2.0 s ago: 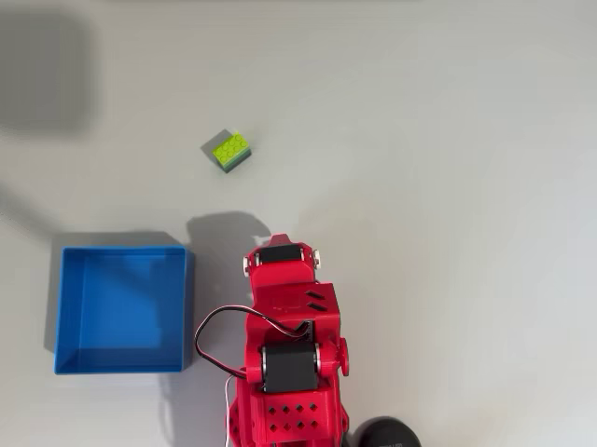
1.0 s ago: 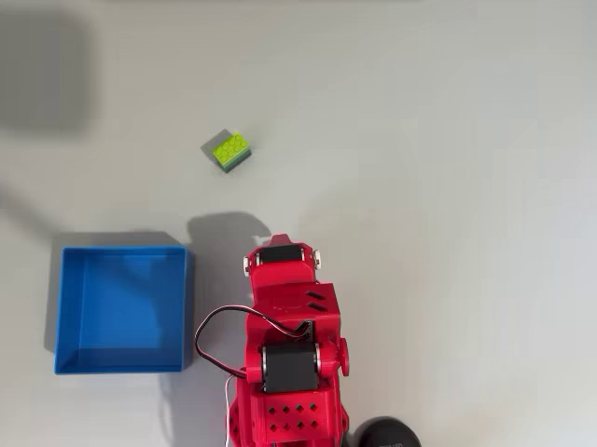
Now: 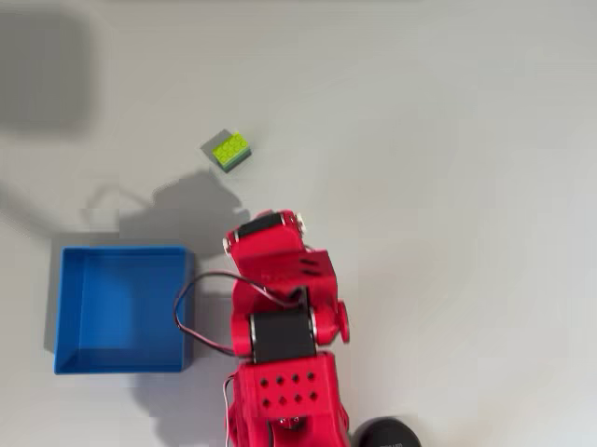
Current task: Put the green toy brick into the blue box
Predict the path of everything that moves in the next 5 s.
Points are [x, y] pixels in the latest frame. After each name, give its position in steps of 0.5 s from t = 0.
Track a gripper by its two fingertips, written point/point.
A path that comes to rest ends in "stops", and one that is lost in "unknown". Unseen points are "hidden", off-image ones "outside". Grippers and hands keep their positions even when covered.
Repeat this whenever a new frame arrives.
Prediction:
green toy brick: [231, 152] hidden hidden hidden hidden hidden [229, 167] hidden hidden hidden hidden
red robot gripper: [265, 213]/[267, 223] [250, 185]/[255, 205] [235, 156]/[243, 187] [228, 140]/[238, 179] [226, 136]/[237, 178] [224, 139]/[235, 172] [223, 148]/[233, 174] [194, 180]/[205, 201] [145, 228]/[161, 245] [96, 276]/[116, 290] [101, 280]/[121, 294]

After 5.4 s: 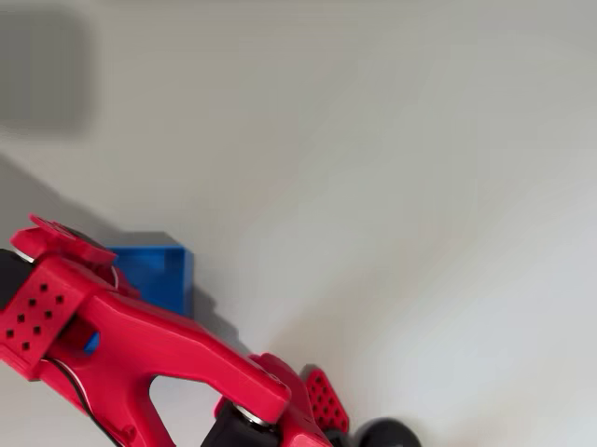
red robot gripper: [104, 283]/[125, 297] [98, 278]/[134, 297] [123, 249]/[151, 269] [149, 220]/[167, 241] [203, 201]/[211, 222] [253, 196]/[257, 212] [269, 223]/[271, 234] [278, 240]/[279, 248] [279, 245]/[280, 251] stops

